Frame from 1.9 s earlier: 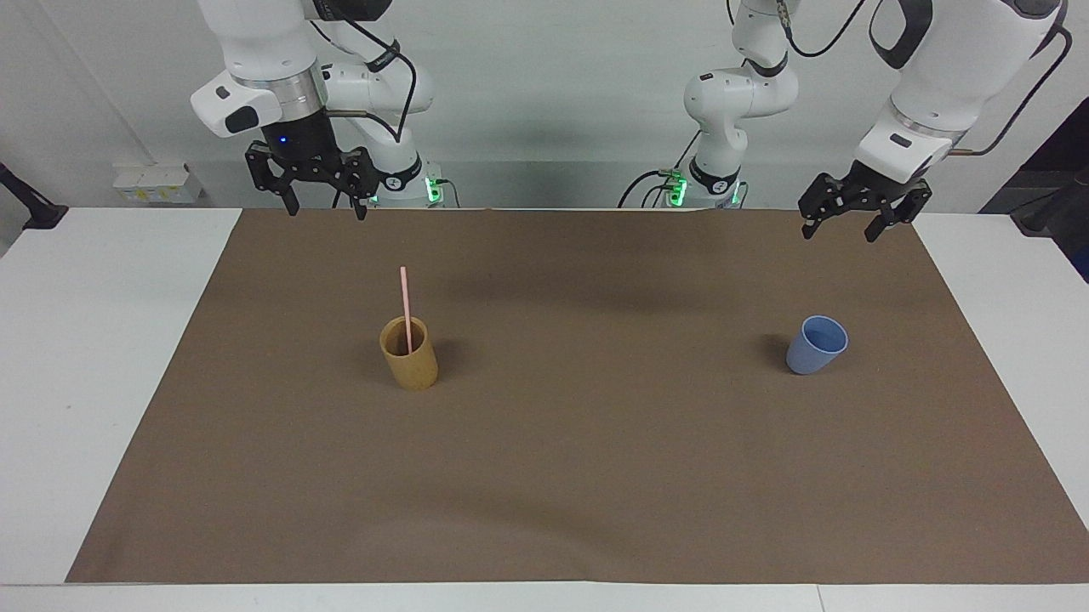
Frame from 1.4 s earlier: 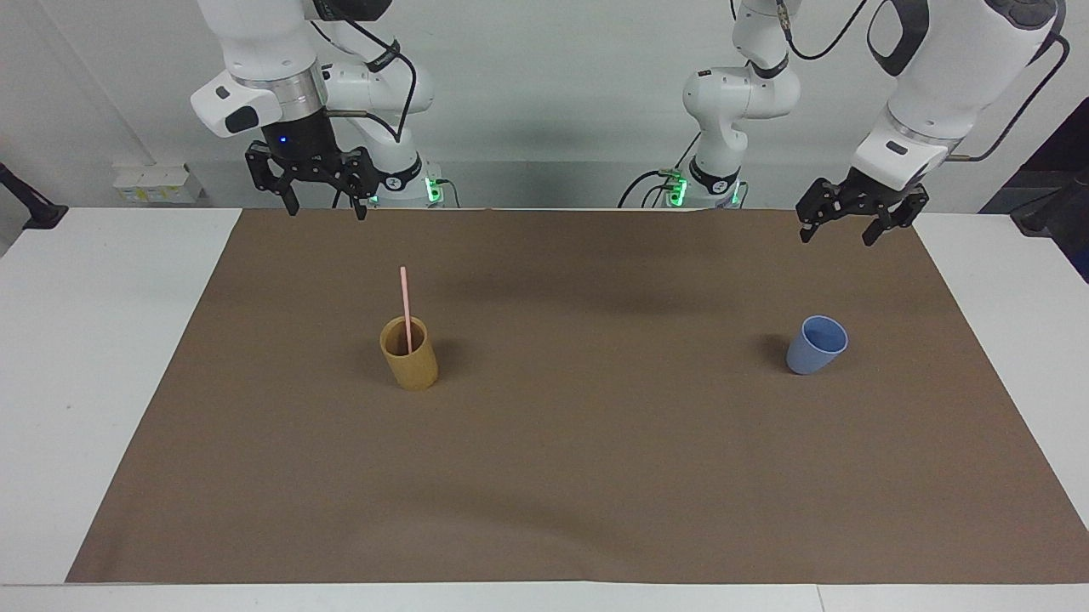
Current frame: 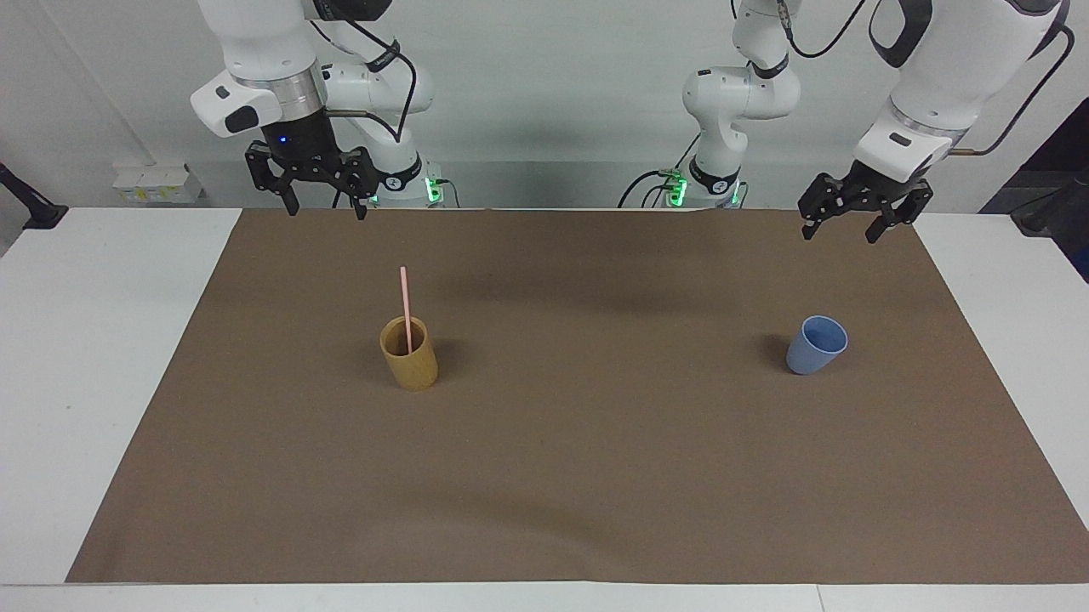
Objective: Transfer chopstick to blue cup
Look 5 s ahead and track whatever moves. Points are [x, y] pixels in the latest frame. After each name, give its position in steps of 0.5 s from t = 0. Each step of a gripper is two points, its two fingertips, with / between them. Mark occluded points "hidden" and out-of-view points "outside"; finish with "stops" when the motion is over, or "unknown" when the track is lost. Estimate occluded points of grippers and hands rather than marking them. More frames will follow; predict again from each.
blue cup: [817, 345] [817, 345] [817, 345] [817, 345] [817, 345] [799, 343] [720, 335] [648, 332] [640, 337] stops
robot's left gripper: [809, 236]/[869, 238] [828, 274]/[883, 274] [825, 318]/[874, 319] [818, 340]/[864, 342] [831, 345]/[844, 346] [835, 344]/[838, 345] [727, 339]/[730, 339] [663, 334]/[665, 334] [653, 338]/[655, 338] [632, 336]/[666, 334] [638, 304]/[688, 301]
robot's right gripper: [296, 211]/[360, 216] [296, 211]/[360, 216] [296, 211]/[360, 216] [296, 211]/[360, 216] [296, 211]/[360, 216] [296, 211]/[360, 216] [296, 211]/[360, 216] [296, 211]/[360, 216] [296, 212]/[359, 216] [303, 217]/[366, 220] [340, 247]/[402, 247]

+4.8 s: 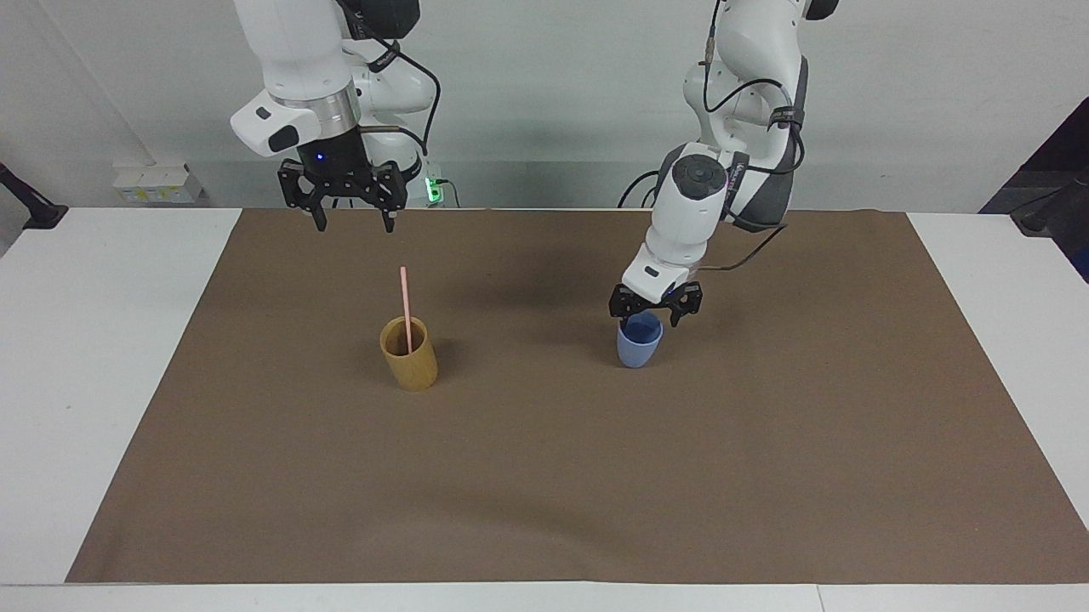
pink chopstick: [408, 323] [408, 323] [408, 323] [408, 323] [408, 323] [408, 323] [408, 325] [398, 308] [384, 275] [429, 241] [511, 215]
robot's left gripper: [625, 329]/[671, 326] [686, 275]/[740, 276] [820, 265]/[877, 269] [830, 251]/[889, 255] [842, 241]/[901, 245] [855, 238]/[914, 243] stops
robot's right gripper: [325, 227]/[387, 229] [360, 266]/[418, 265] [371, 285]/[424, 283] [376, 293]/[422, 292] [390, 289]/[417, 289] [398, 289]/[410, 289] [402, 288]/[406, 288] [389, 261]/[394, 261] [374, 222]/[380, 222] [414, 184]/[419, 184] [503, 160]/[507, 161]

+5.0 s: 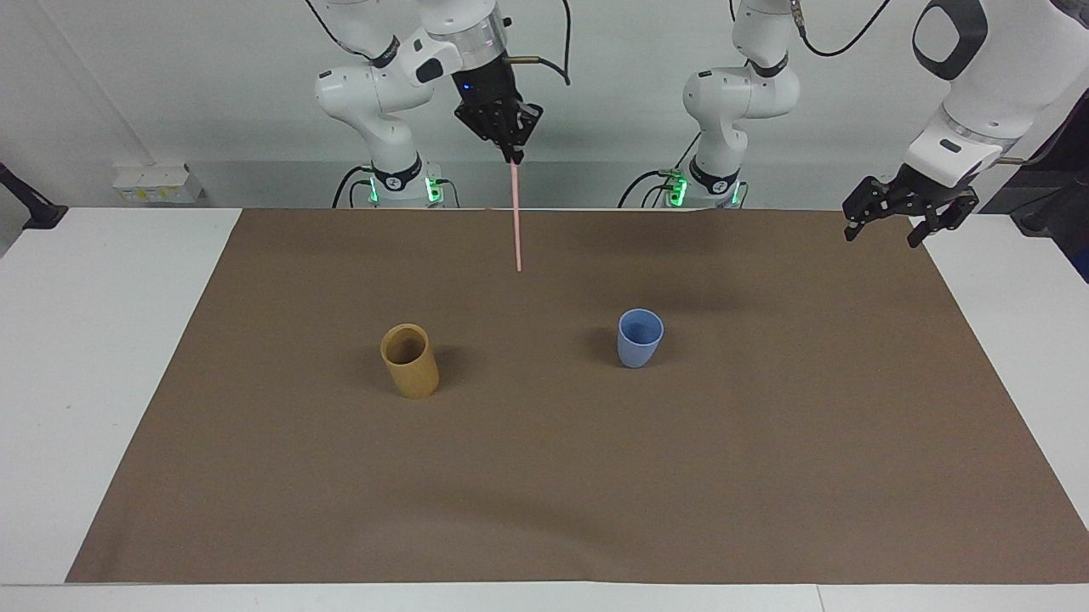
pink chopstick: [517, 212] [601, 225] [644, 245] [649, 255] [644, 264] [640, 267] [642, 267] [642, 261] [638, 277] [634, 291] [634, 298]
robot's right gripper: [511, 160]/[515, 161] [601, 176]/[605, 177] [649, 199]/[652, 201] [655, 209]/[659, 211] [648, 221]/[652, 223] [644, 225]/[648, 227] [646, 223]/[650, 224] [644, 216]/[648, 217] [639, 229]/[644, 230] [637, 248]/[641, 250] [635, 257]/[639, 258]

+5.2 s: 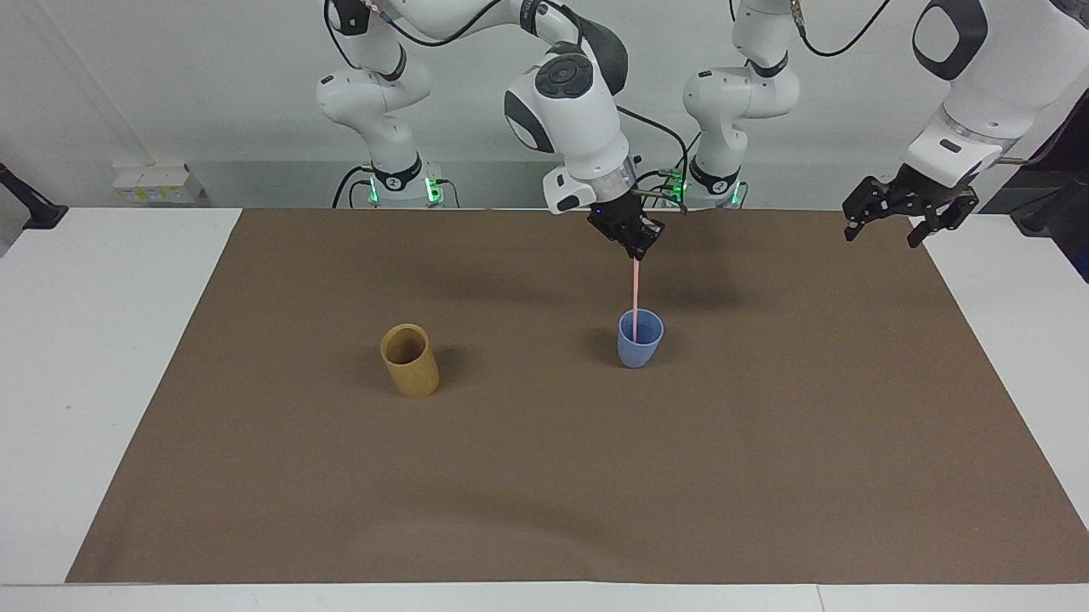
robot's right gripper: [636, 256]/[640, 258] [631, 251]/[650, 257] [608, 244]/[653, 255] [553, 248]/[605, 260] [424, 226]/[482, 235] [349, 229]/[410, 235] [310, 217]/[372, 224] [292, 218]/[354, 226] [290, 219]/[350, 224] [291, 221]/[351, 225] [278, 221]/[339, 224]

